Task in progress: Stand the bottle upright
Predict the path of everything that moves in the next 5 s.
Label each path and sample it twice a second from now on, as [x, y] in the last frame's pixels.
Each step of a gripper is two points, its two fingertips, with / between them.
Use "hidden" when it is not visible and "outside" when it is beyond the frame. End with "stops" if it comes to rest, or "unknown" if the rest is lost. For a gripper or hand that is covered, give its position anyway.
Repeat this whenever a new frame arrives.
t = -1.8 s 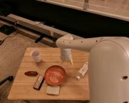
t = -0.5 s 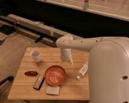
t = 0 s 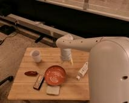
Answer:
robot's right gripper: [61, 67]/[73, 67] [61, 67]/[73, 67] [62, 67]/[73, 68] [68, 70]/[78, 72] [73, 71]/[83, 75] [78, 72]/[88, 78] [78, 71]/[88, 77] [77, 68]/[87, 74] [77, 69]/[87, 74] [80, 71]/[90, 76] [80, 72]/[90, 77]

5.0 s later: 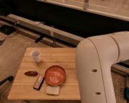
white bottle: hidden hidden hidden [85, 67] [84, 63] [84, 61] [83, 59] [83, 57] [83, 57] [83, 57] hidden
robot's right gripper: [80, 72]/[90, 77] [82, 72]/[88, 75] [84, 72]/[85, 73] [84, 70]/[85, 70] [83, 66]/[84, 67] [82, 63]/[83, 64] [81, 61]/[82, 62] [82, 61]/[83, 62] [82, 61]/[83, 61] [84, 62]/[85, 62] [86, 62]/[86, 62]

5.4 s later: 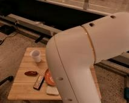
white bottle: hidden hidden hidden [89, 59] [89, 59] [90, 59] [90, 60] [91, 61] hidden hidden hidden
robot's right gripper: [86, 62]/[87, 62] [86, 62]/[87, 62] [85, 62]/[86, 62] [86, 61]/[87, 62] [87, 61]/[87, 62] [87, 61]/[87, 62] [88, 62]/[88, 62] stops

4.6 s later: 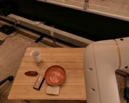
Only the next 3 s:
white bottle: hidden hidden [89, 61] [86, 60] [84, 60] [83, 60] [82, 61]
robot's right gripper: [89, 62]/[89, 63] [89, 63]/[89, 63] [88, 62]/[88, 62] [85, 60]/[85, 61] [83, 60]/[83, 61] [82, 61]/[82, 61] [81, 61]/[81, 62]

